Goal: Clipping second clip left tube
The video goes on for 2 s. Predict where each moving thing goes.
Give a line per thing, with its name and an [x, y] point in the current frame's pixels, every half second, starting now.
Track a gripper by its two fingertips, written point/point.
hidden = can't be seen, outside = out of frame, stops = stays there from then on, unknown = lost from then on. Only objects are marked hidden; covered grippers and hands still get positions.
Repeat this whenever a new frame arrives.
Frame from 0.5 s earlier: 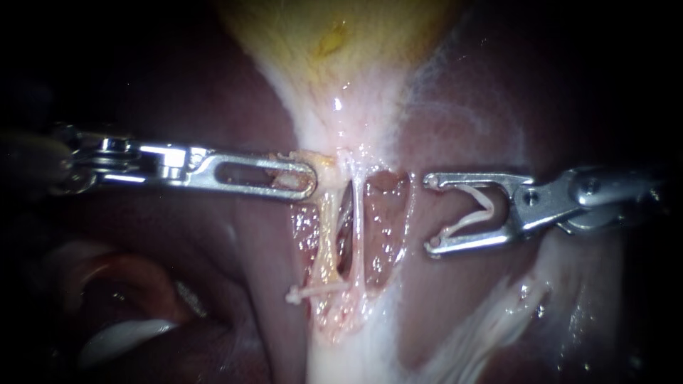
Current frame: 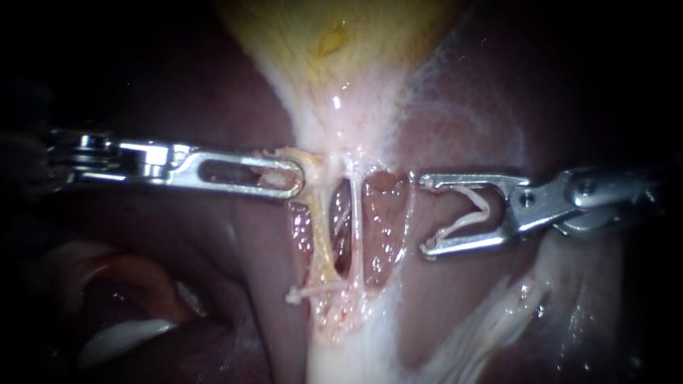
white surgical clip: [459, 214] [436, 225] [374, 248] [340, 263] [315, 276]
right gripper: [423, 181]/[425, 251] [399, 193]/[402, 261] [339, 218]/[339, 283] [305, 238]/[305, 297] [279, 255]/[281, 308]

